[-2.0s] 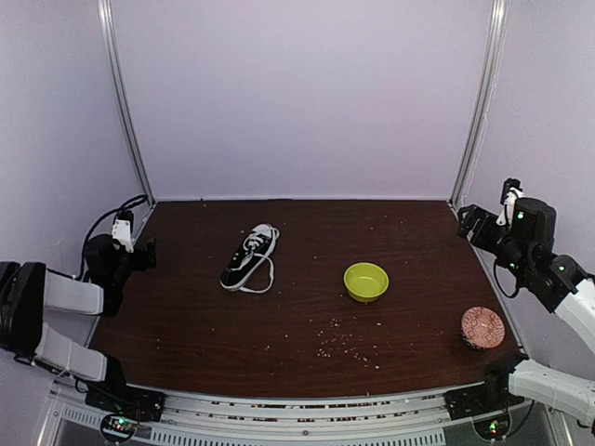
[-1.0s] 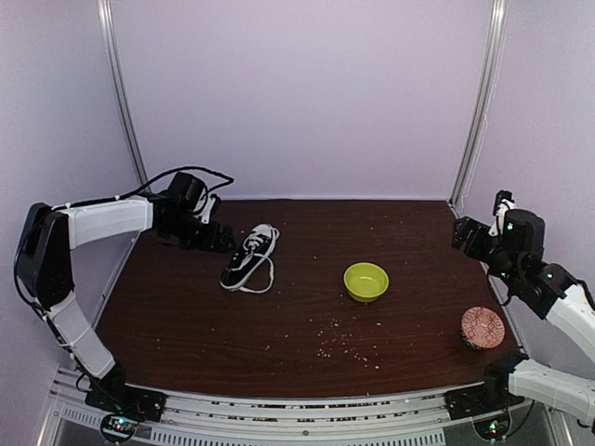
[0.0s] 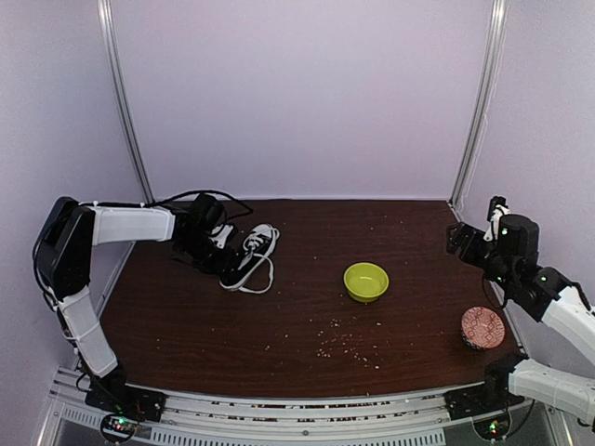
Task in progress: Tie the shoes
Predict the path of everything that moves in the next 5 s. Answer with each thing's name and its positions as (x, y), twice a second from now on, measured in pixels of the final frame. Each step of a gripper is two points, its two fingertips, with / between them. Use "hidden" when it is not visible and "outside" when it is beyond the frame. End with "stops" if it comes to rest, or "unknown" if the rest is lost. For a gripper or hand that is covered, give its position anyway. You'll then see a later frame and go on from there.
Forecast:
black sneaker with white laces: (250, 257) (240, 255) (188, 214) (224, 244) (237, 279) (247, 306) stops
robot's left gripper: (226, 274)/(238, 276) (214, 258)/(215, 258) (174, 211)/(176, 212) (209, 191)/(211, 191) (216, 292)/(217, 293) (242, 324)/(272, 328) (196, 241)/(237, 240) (158, 213)/(194, 211) (143, 206)/(179, 208) (155, 210)/(189, 213) (162, 212)/(195, 216)
robot's right gripper: (448, 228)/(478, 241) (452, 228)/(481, 242) (451, 232)/(481, 245) (452, 232)/(482, 246) (450, 234)/(479, 247) (418, 249)/(445, 259) (381, 258)/(411, 261) (317, 283)/(350, 278) (292, 296)/(318, 294) (306, 293)/(324, 292) (307, 294)/(321, 293)

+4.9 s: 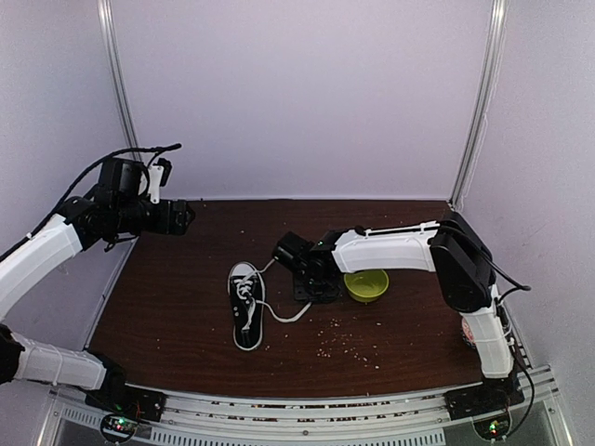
black sneaker with white laces: (247, 306) (247, 306) (247, 306) (247, 306) (247, 306) (247, 306) (251, 308) (261, 316) (271, 328) (275, 334) (275, 334)
robot's left gripper: (161, 211)/(194, 215) (164, 212)/(195, 217) (181, 220)/(209, 226) (232, 275)/(250, 278) (242, 278)/(252, 279) (240, 280)/(244, 281) (250, 304)/(250, 305) (264, 316)/(264, 316) (265, 292)/(265, 292) (274, 292)/(274, 292) (271, 298)/(283, 301)
robot's right gripper: (307, 294)/(322, 293) (303, 293)/(310, 293) (332, 300)/(332, 300) (338, 301)/(338, 301) (334, 304)/(334, 304) (334, 306)/(334, 306) (344, 300)/(344, 300) (369, 297)/(369, 297) (368, 278)/(368, 278) (308, 246)/(308, 246) (304, 249)/(304, 249)

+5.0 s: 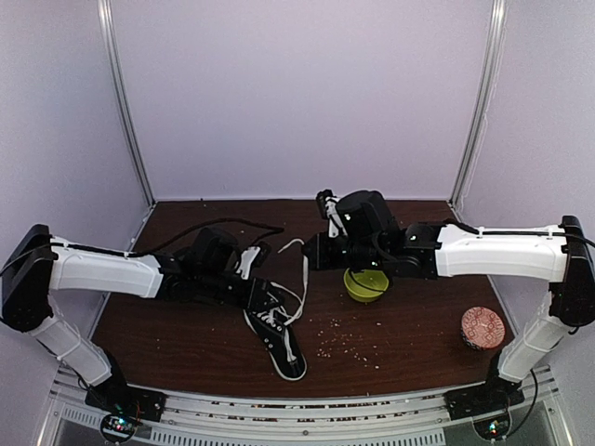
robot's left gripper: (270, 299)/(284, 302) (270, 315)/(281, 316) (281, 316)/(288, 315) (290, 311)/(297, 311) (297, 305)/(298, 305) (278, 311)/(278, 311) (265, 317)/(266, 317) (268, 310)/(268, 310) stops
robot's right gripper: (304, 249)/(304, 249) (309, 245)/(309, 245) (311, 244)/(311, 244) (307, 230)/(307, 230) (305, 234)/(305, 234) (281, 256)/(281, 256) (255, 271)/(280, 270) (297, 283)/(315, 281) (286, 301)/(298, 299) (288, 301)/(297, 300) (291, 308)/(299, 307)

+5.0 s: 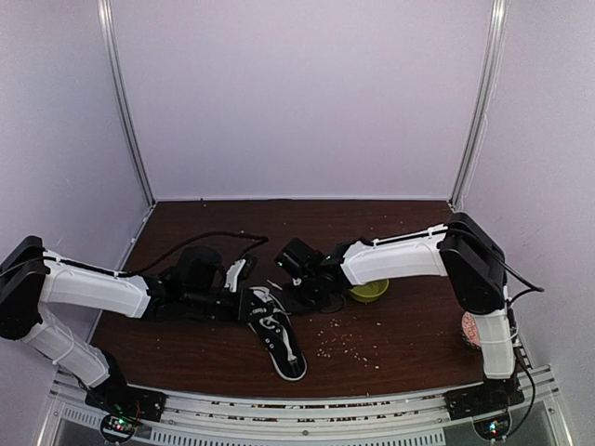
robot's left gripper: (271, 311)/(271, 311) (279, 322)/(280, 322) (289, 324)/(289, 324) (283, 324)/(283, 325) (275, 325)/(275, 325) (280, 322)/(280, 322) (279, 324)/(279, 324) (279, 325)/(279, 325) (279, 326)/(280, 326) (276, 324)/(282, 325) (257, 319)/(263, 321)
robot's right gripper: (290, 307)/(299, 306) (293, 310)/(293, 310) (322, 305)/(322, 305) (326, 302)/(326, 302) (267, 361)/(267, 361) (280, 356)/(295, 334) (282, 340)/(292, 328) (278, 344)/(285, 335) (278, 336)/(281, 332) (279, 329)/(279, 329) (280, 328)/(280, 328)

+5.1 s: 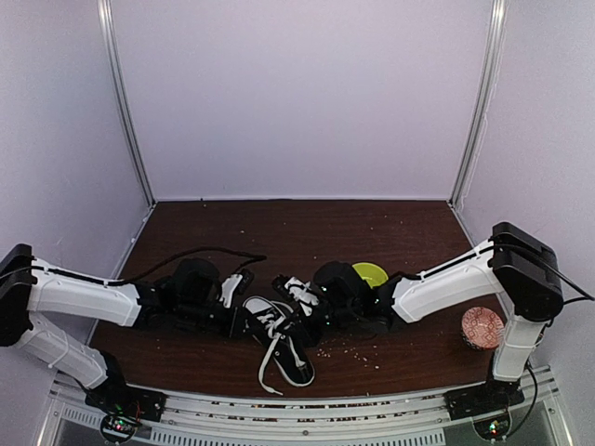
robot's left gripper: (259, 327)/(264, 328) (274, 326)/(278, 327) (279, 332)/(282, 333) (278, 330)/(282, 333) (278, 330)/(284, 335) (279, 330)/(284, 334) (279, 328)/(283, 331) (279, 327)/(282, 330) (278, 324)/(278, 324) (274, 323)/(274, 323) (273, 320)/(279, 323)
robot's right gripper: (280, 328)/(280, 328) (281, 328)/(281, 328) (281, 326)/(281, 326) (281, 325)/(281, 325) (282, 325)/(282, 325) (283, 323)/(283, 323) (282, 322)/(282, 322) (282, 321)/(282, 321) (283, 320)/(285, 318) (296, 330)/(304, 323) (292, 325)/(302, 319)

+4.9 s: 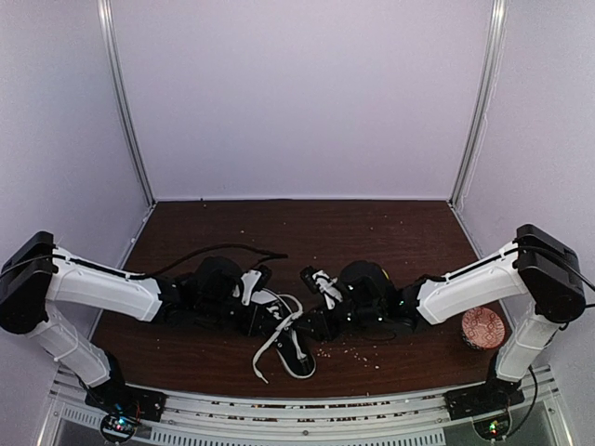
robot's left gripper: (272, 321)/(277, 323) (280, 319)/(286, 323) (288, 322)/(293, 327) (290, 327)/(290, 327) (282, 305)/(282, 305) (278, 320)/(281, 322) (283, 320)/(286, 322) (287, 318)/(292, 321) (290, 318)/(295, 322) (287, 320)/(287, 320) (274, 316)/(274, 316)
robot's right gripper: (293, 326)/(303, 320) (292, 321)/(301, 317) (295, 320)/(299, 318) (294, 318)/(298, 317) (300, 314)/(306, 312) (302, 314)/(313, 311) (297, 318)/(308, 315) stops

